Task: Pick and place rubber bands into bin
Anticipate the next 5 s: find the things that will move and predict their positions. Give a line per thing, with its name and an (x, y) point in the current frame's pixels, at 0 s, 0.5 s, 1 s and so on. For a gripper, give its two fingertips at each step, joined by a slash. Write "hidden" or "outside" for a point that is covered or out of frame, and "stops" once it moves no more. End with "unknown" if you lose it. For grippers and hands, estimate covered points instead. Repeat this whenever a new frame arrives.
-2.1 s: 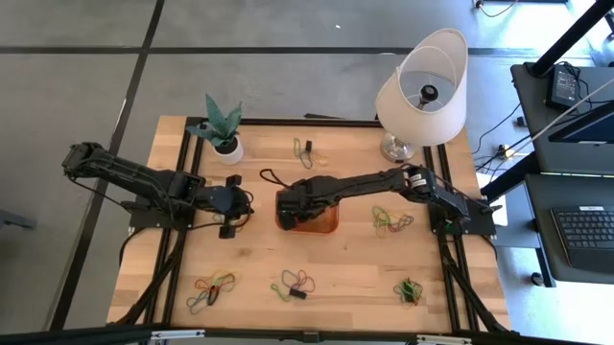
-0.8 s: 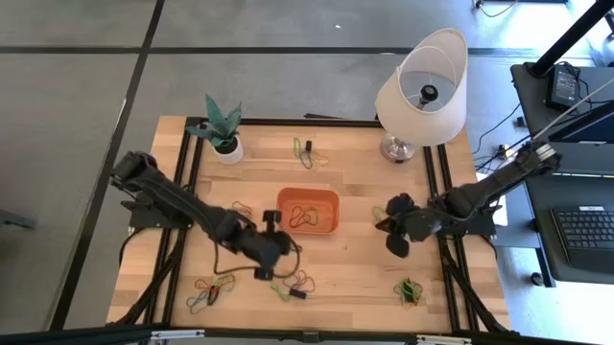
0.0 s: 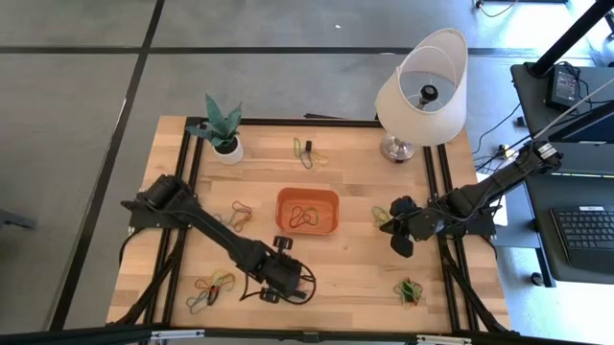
robot's left gripper: (289, 268)/(287, 274) (286, 272)/(285, 276) (289, 272)/(289, 272) (301, 224)/(301, 224) (307, 206)/(307, 206) (304, 212)/(304, 213) (304, 208)/(305, 214) (308, 205)/(309, 209) (286, 232)/(286, 232) (254, 230)/(254, 230) (247, 227)/(247, 227)
robot's right gripper: (381, 231)/(381, 230) (381, 231)/(381, 230) (380, 231)/(381, 230) (379, 229)/(379, 228) (379, 229)/(379, 228) (379, 229)/(379, 228) (379, 229)/(379, 228) (378, 229)/(379, 228) (371, 228)/(371, 228) (381, 249)/(381, 249) (408, 275)/(412, 272)

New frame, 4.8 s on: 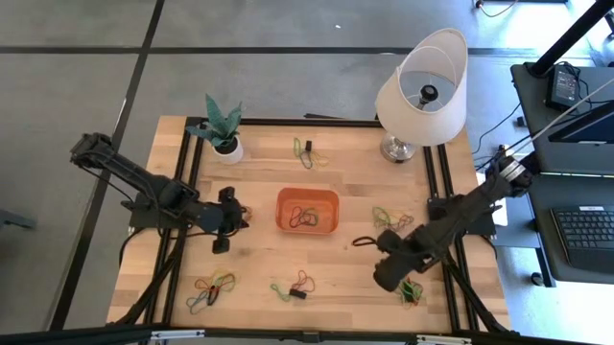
robot's right gripper: (396, 269)/(398, 268) (416, 288)/(422, 283) (414, 292)/(420, 287) (413, 293)/(414, 292) (416, 292)/(416, 292) (409, 297)/(412, 295) (408, 301)/(410, 299) (410, 302)/(410, 302) (414, 293)/(416, 292) stops

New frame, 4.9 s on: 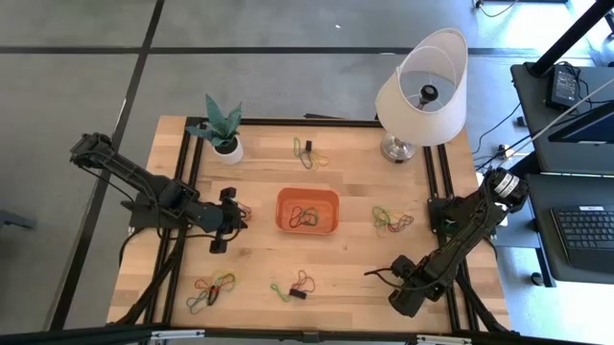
green rubber band: (405, 287) (404, 287) (404, 287) (404, 287) (403, 287) (384, 268) (360, 245) (345, 231) hidden hidden hidden
robot's right gripper: (414, 292)/(415, 290) (413, 294)/(413, 294) (412, 296)/(413, 295) (410, 297)/(414, 293) (410, 298)/(411, 297) (415, 295)/(415, 295) (390, 272)/(390, 272) (327, 219)/(327, 219) (321, 209)/(321, 209) (322, 215)/(322, 213) (320, 217)/(323, 211)

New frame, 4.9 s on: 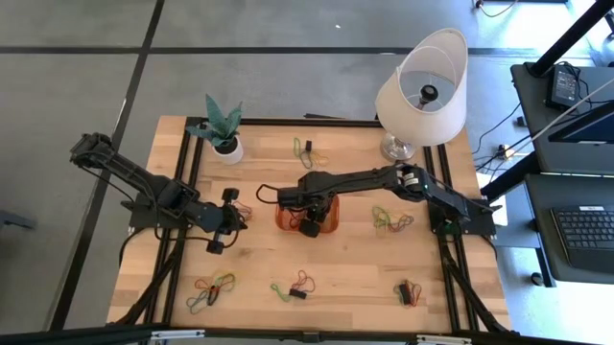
robot's left gripper: (247, 228)/(247, 228) (247, 228)/(247, 228) (247, 228)/(247, 228) (247, 228)/(247, 228) (249, 221)/(249, 221) (233, 209)/(233, 209) (226, 211)/(229, 218) (225, 219)/(226, 225) (226, 229)/(226, 229) (236, 216)/(236, 216) (238, 201)/(238, 201)
robot's right gripper: (320, 217)/(323, 212) (320, 219)/(324, 209) (324, 213)/(329, 200) (313, 202)/(319, 188) (339, 219)/(342, 209) (369, 220)/(371, 215) stops

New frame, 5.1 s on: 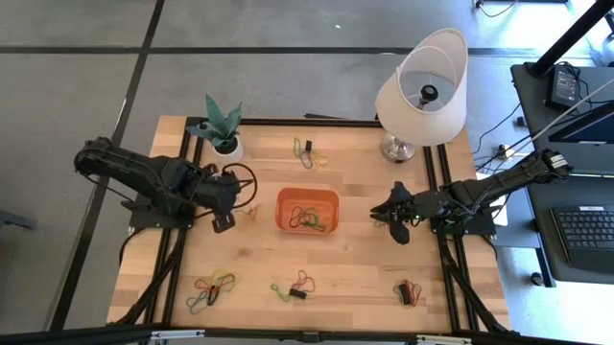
red rubber band: (249, 210) hidden hidden (246, 225) (249, 223) (251, 221) (252, 219) hidden hidden hidden hidden
tan rubber band: (249, 214) hidden hidden (248, 229) (249, 226) (251, 222) (251, 220) hidden hidden hidden hidden
robot's left gripper: (232, 203)/(232, 203) (228, 204)/(229, 204) (228, 209)/(228, 209) (226, 205)/(226, 205) (242, 198)/(242, 199) (239, 204)/(239, 204) (223, 212)/(223, 212) (222, 208)/(229, 213) (252, 209)/(254, 214) (251, 214)/(252, 217) (250, 216)/(250, 219)

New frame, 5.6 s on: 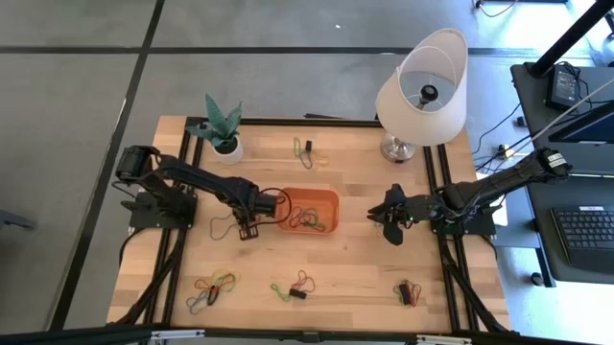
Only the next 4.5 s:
red rubber band: hidden hidden (235, 204) (237, 198) (252, 199) hidden hidden hidden hidden hidden
tan rubber band: hidden (231, 218) (234, 216) (239, 214) (245, 211) stops
grey rubber band: (223, 227) (220, 227) (227, 224) (240, 212) (247, 200) stops
robot's left gripper: (247, 218)/(247, 218) (242, 211)/(242, 211) (232, 205)/(232, 206) (217, 193)/(217, 193) (232, 205)/(232, 205) (279, 199)/(279, 199) (295, 201)/(295, 201) (301, 207)/(301, 207) (298, 198)/(299, 205) (299, 203)/(300, 210)

